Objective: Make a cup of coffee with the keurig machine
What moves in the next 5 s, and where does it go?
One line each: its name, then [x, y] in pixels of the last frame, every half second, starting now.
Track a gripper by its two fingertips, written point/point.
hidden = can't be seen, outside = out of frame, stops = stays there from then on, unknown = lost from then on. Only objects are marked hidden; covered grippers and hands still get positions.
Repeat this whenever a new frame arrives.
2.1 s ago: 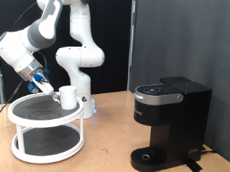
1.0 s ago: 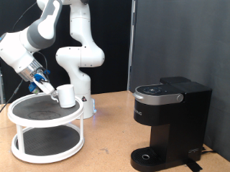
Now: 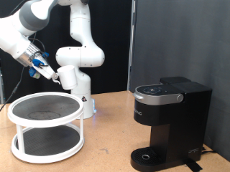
white mug: [67, 77] [86, 83] [100, 86] [106, 90] [108, 96] [111, 110] [113, 121] [120, 127] [130, 131] [139, 135] [142, 138]
gripper: [56, 77]/[56, 77] [74, 81]/[74, 81] [90, 84]/[90, 84] [95, 87]/[95, 87] [96, 91]/[96, 91] [101, 105]/[101, 105] [102, 116]/[102, 116] [109, 122]/[109, 122] [120, 125]/[120, 125] [127, 129]/[127, 129] [131, 132]/[131, 132]

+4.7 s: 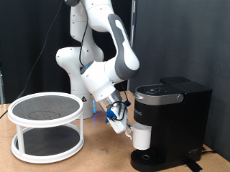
white mug: [141, 136] [142, 139] [143, 141] [143, 146] [142, 149] stops
gripper: [130, 130]/[130, 130] [131, 133]/[131, 133] [132, 135]/[132, 135] [132, 134]/[132, 137] [128, 129]/[129, 137] [120, 119]/[121, 127] [114, 113]/[116, 121] [111, 98]/[112, 106] [114, 86]/[116, 93] [116, 67]/[119, 72] [119, 51]/[121, 55]

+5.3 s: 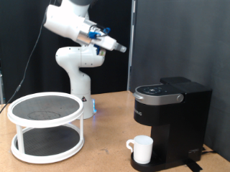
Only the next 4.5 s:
gripper: [121, 49]/[124, 51] [133, 50]/[140, 47] [138, 54]/[147, 51] [142, 57]/[155, 56] [146, 60]/[160, 62] [145, 65]/[159, 69] [144, 70]/[153, 74] [148, 81]/[148, 82] [150, 88]/[150, 88] [150, 89]/[150, 89]

